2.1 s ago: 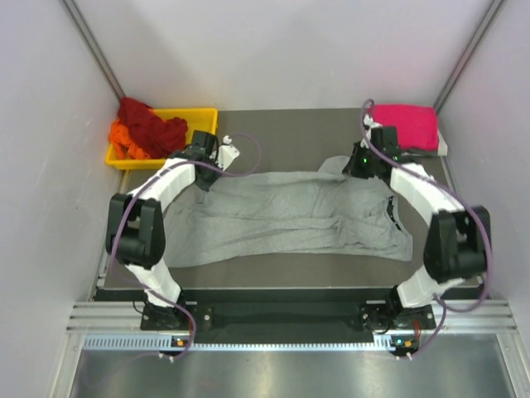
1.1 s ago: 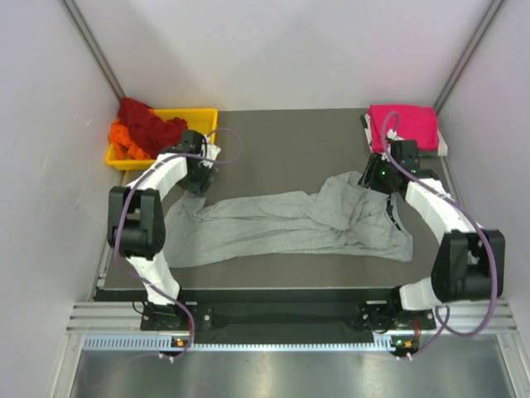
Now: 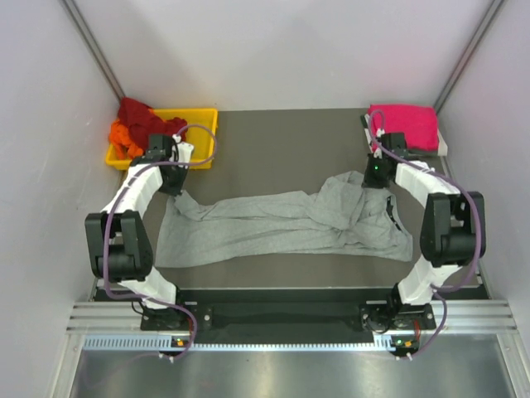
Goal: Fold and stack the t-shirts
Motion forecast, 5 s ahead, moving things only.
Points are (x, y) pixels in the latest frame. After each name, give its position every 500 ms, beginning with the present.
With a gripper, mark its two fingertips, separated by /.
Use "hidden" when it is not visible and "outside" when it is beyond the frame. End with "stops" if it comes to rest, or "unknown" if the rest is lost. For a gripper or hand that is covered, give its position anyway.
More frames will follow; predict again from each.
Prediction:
grey t-shirt: (289, 225) (287, 225) (288, 226) (290, 227) (292, 227) (294, 226) (293, 224) (292, 222) (292, 222) (287, 223) (272, 225)
robot's left gripper: (177, 195)/(177, 195) (161, 190)/(161, 190) (160, 228)/(160, 228) (154, 191)/(174, 201) (174, 213)/(192, 223) (180, 218)/(180, 218) (177, 210)/(180, 212) (171, 193)/(183, 200) (175, 205)/(187, 212) (188, 215)/(188, 215) (184, 243)/(184, 243)
robot's right gripper: (364, 185)/(364, 186) (392, 202)/(392, 202) (393, 229)/(394, 229) (383, 186)/(398, 192) (357, 182)/(367, 186) (375, 184)/(375, 184) (371, 183)/(378, 188) (388, 184)/(406, 193) (390, 223)/(405, 239) (392, 240)/(393, 242) (376, 207)/(376, 207)

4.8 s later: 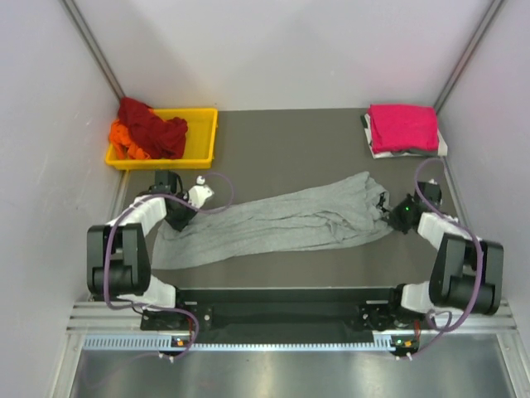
grey t-shirt: (277, 224) (263, 228) (271, 215) (282, 202) (283, 201) (283, 201) (283, 201) (283, 201) (292, 200) (297, 201) (297, 201)
robot's left gripper: (186, 228)/(186, 228) (187, 265)/(187, 265) (215, 268)/(215, 268) (241, 254)/(241, 254) (235, 259)/(235, 259) (213, 244)/(222, 258) (194, 221)/(211, 239) (196, 226)/(213, 244) (218, 224)/(229, 241) (255, 235)/(256, 251) (264, 281)/(256, 300)
robot's right gripper: (385, 220)/(385, 220) (352, 177)/(352, 177) (334, 147)/(334, 147) (327, 128)/(327, 128) (328, 118)/(337, 125) (340, 113)/(362, 125) (286, 245)/(311, 250) (271, 258)/(275, 260) (306, 253)/(306, 253) (323, 255)/(336, 261) (308, 293)/(322, 298)

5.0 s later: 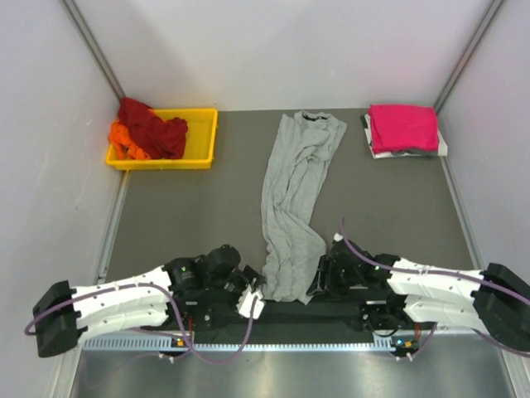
grey t-shirt: (297, 201) (297, 201) (297, 201) (294, 211) (295, 204) (296, 194) (298, 185) stops
robot's left gripper: (265, 283)/(256, 302) (265, 283)/(256, 297) (263, 285)/(263, 285) (246, 299)/(246, 299) (246, 284)/(246, 284) (262, 215)/(262, 215) (269, 183)/(269, 183) (267, 167)/(273, 175) (254, 171)/(264, 181) (266, 187)/(271, 191) (272, 185)/(272, 185)
robot's right gripper: (307, 293)/(320, 298) (302, 292)/(309, 295) (307, 292)/(307, 292) (303, 315)/(303, 315) (296, 300)/(296, 300) (307, 238)/(307, 238) (314, 210)/(314, 211) (319, 189)/(324, 194) (310, 191)/(323, 190) (307, 195)/(309, 195) (325, 192)/(325, 192)

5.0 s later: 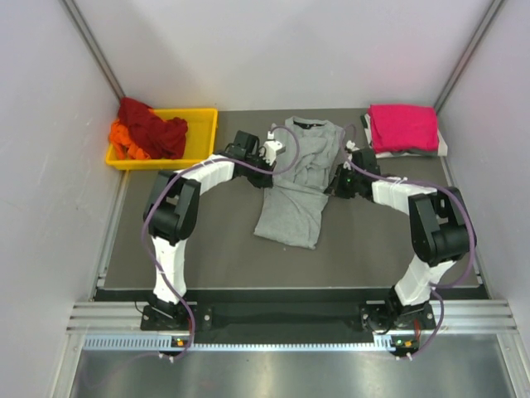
robot's left gripper: (272, 185)/(272, 185) (262, 172)/(275, 184) (251, 204)/(262, 221) (257, 228)/(261, 235) (251, 242)/(251, 242) (248, 246)/(248, 246) (248, 245)/(248, 245) (245, 248)/(245, 248) (236, 228)/(239, 243) (249, 244)/(245, 264) (249, 248)/(249, 248)
robot's right gripper: (325, 192)/(325, 192) (320, 181)/(331, 184) (312, 225)/(322, 226) (310, 245)/(316, 246) (322, 256)/(322, 256) (306, 255)/(316, 257) (305, 254)/(305, 254) (316, 263)/(316, 263) (312, 256)/(321, 258) (308, 251)/(318, 252) (314, 239)/(324, 225)

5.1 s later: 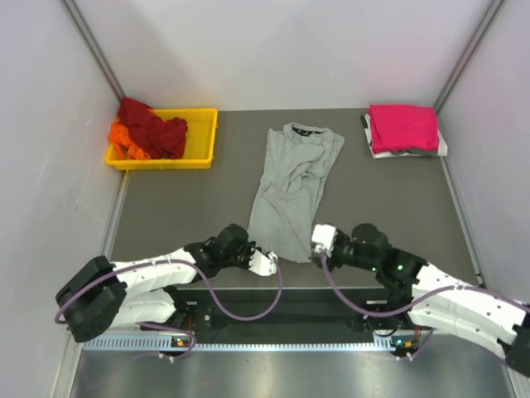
grey t-shirt: (293, 192) (292, 192) (292, 196) (290, 198) (290, 186) (292, 180) (292, 176) (292, 176) (292, 176) (293, 176) (293, 184)
robot's left gripper: (249, 247)/(249, 247) (249, 249)/(249, 249) (246, 257)/(246, 257) (246, 243)/(246, 243) (259, 176)/(259, 176) (265, 146)/(265, 146) (269, 144)/(269, 144) (262, 133)/(275, 147) (248, 180)/(260, 190) (259, 194)/(260, 195) (256, 219)/(256, 219)
robot's right gripper: (309, 256)/(314, 237) (308, 268)/(307, 251) (309, 264)/(309, 264) (312, 260)/(312, 260) (327, 200)/(327, 200) (328, 161)/(328, 161) (329, 153)/(329, 153) (330, 151)/(340, 147) (322, 197)/(330, 199) (311, 207)/(312, 207) (320, 230)/(320, 230)

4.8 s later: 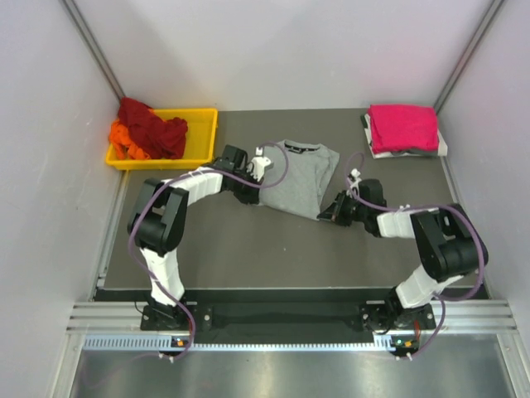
grey t-shirt: (295, 177) (290, 198) (288, 200) (288, 200) (288, 200) (288, 200) (289, 194) (290, 187) stops
robot's left gripper: (258, 202)/(258, 202) (248, 228)/(257, 240) (249, 161)/(264, 170) (262, 173)/(263, 174) (262, 167)/(262, 167) (263, 166)/(263, 166) (260, 165)/(260, 165) (260, 154)/(260, 154) (257, 151)/(268, 157) (251, 181)/(261, 187) (258, 203)/(258, 203)
robot's right gripper: (318, 216)/(318, 216) (320, 234)/(326, 237) (322, 171)/(330, 174) (320, 182)/(320, 182) (322, 175)/(326, 176) (317, 192)/(321, 194) (320, 190)/(320, 190) (327, 175)/(327, 175) (325, 168)/(332, 171) (318, 194)/(322, 195) (311, 194)/(315, 196)

